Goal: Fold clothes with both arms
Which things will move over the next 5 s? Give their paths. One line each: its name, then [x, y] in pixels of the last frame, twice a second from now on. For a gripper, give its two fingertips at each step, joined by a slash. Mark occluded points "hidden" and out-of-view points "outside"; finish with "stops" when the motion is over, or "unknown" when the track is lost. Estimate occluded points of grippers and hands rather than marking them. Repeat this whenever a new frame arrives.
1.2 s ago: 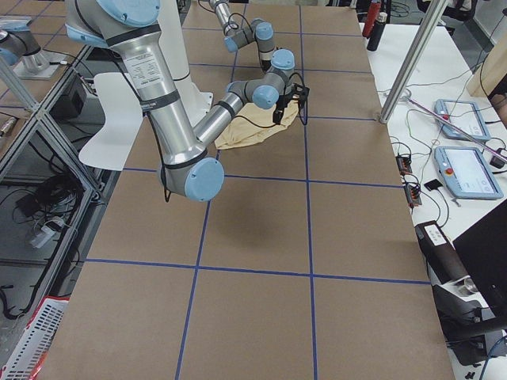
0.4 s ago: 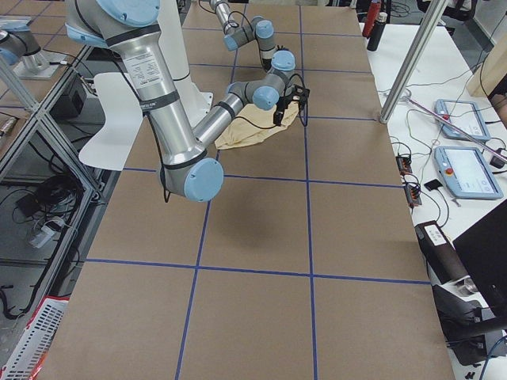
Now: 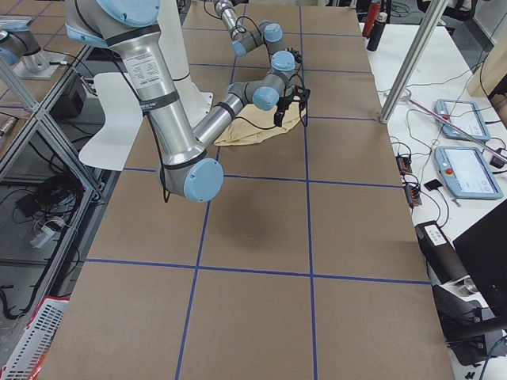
pale yellow shirt: [259, 120] [264, 120] [269, 119] [274, 119] stops
robot's left gripper: [286, 92]/[287, 92] [298, 96]/[298, 97] [308, 100]/[308, 100] [316, 100]/[316, 100] [319, 98]/[319, 98] [318, 85]/[322, 91] [315, 69]/[318, 75] [310, 59]/[312, 66] stops
robot's right gripper: [286, 110]/[280, 126] [286, 110]/[280, 126] [286, 111]/[280, 127] [286, 111]/[279, 127] [286, 112]/[280, 127] [287, 113]/[280, 128] [284, 111]/[280, 127] [276, 106]/[276, 120] [264, 111]/[271, 121] [256, 112]/[263, 121] [251, 115]/[258, 124]

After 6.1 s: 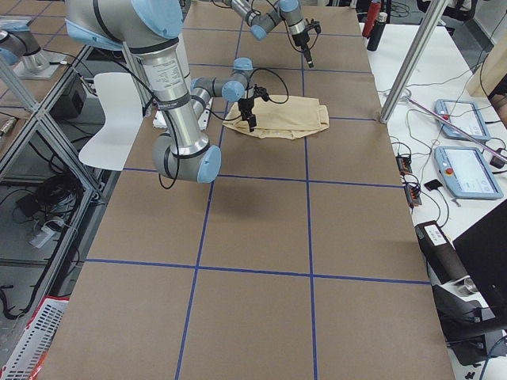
robot's right gripper: [245, 121]/[252, 131] [243, 123]/[250, 133] [246, 125]/[253, 135] [249, 128]/[256, 138] [251, 131]/[257, 142] [254, 127]/[261, 137] [266, 119]/[272, 130] [270, 125]/[277, 135] [271, 128]/[277, 138] [274, 130]/[280, 141] [273, 132]/[278, 143]

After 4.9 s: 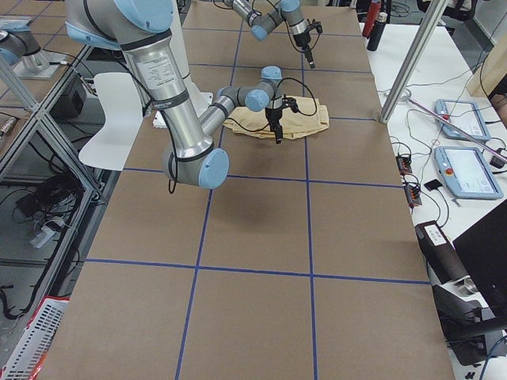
robot's right gripper: [273, 132]/[278, 143] [276, 129]/[282, 140] [291, 125]/[297, 136] [296, 128]/[302, 138] [297, 125]/[303, 135] [296, 127]/[302, 138] [297, 129]/[303, 140] [298, 130]/[304, 141] [299, 130]/[305, 141] [300, 132]/[306, 143] [303, 136]/[309, 147]

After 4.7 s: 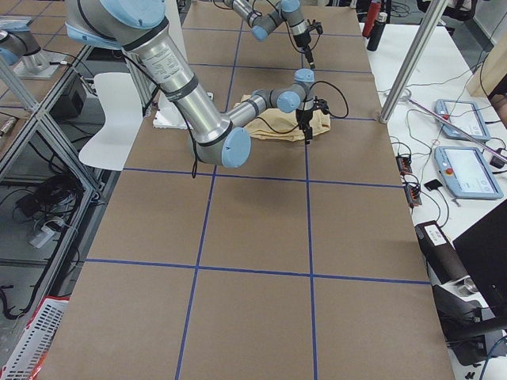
robot's left gripper: [311, 63]/[313, 69] [311, 63]/[313, 69] [311, 62]/[313, 69] [312, 60]/[314, 66] [310, 57]/[311, 62] [296, 56]/[297, 59] [279, 64]/[282, 64] [260, 79]/[264, 79] [249, 91]/[252, 93] [248, 94]/[252, 97] [248, 95]/[251, 97]
robot's right gripper: [301, 133]/[307, 144] [304, 138]/[310, 149] [308, 138]/[314, 150] [310, 123]/[316, 135] [306, 115]/[311, 128] [294, 109]/[296, 124] [282, 103]/[281, 119] [275, 99]/[273, 115] stops

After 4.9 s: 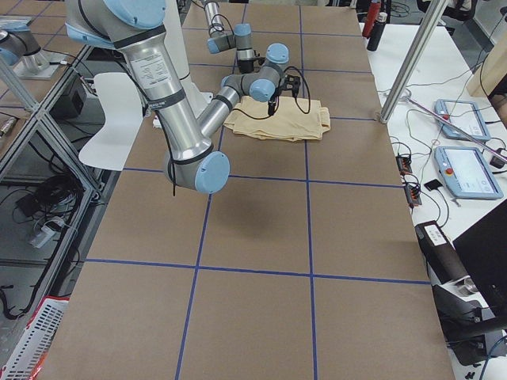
robot's right gripper: [273, 98]/[271, 115] [273, 98]/[271, 114] [274, 98]/[272, 114] [274, 98]/[272, 114] [275, 98]/[273, 114] [275, 98]/[273, 115] [274, 99]/[271, 115] [264, 101]/[256, 115] [253, 107]/[242, 118] [249, 111]/[237, 122] [245, 116]/[233, 126]

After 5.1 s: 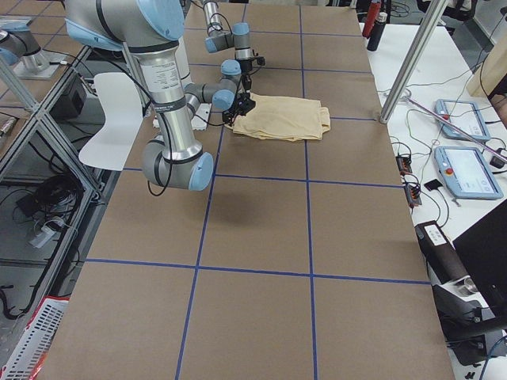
pale yellow shirt: [279, 118] [279, 118] [279, 118] [279, 118] [279, 118] [279, 118] [277, 117] [274, 116] [269, 115] [265, 115] [272, 114]
robot's left gripper: [248, 98]/[248, 98] [248, 98]/[248, 98] [248, 98]/[248, 98] [248, 98]/[248, 98] [248, 98]/[248, 98] [248, 98]/[248, 98] [247, 97]/[248, 97] [238, 96]/[238, 96] [221, 95]/[221, 95] [228, 92]/[228, 92] [246, 84]/[246, 84]
robot's right gripper: [244, 116]/[231, 126] [239, 118]/[226, 127] [241, 118]/[228, 127] [241, 119]/[229, 128] [240, 121]/[231, 128] [236, 125]/[236, 125] [237, 122]/[237, 122] [234, 117]/[234, 117] [223, 117]/[223, 117] [235, 115]/[235, 115] [253, 107]/[253, 107]

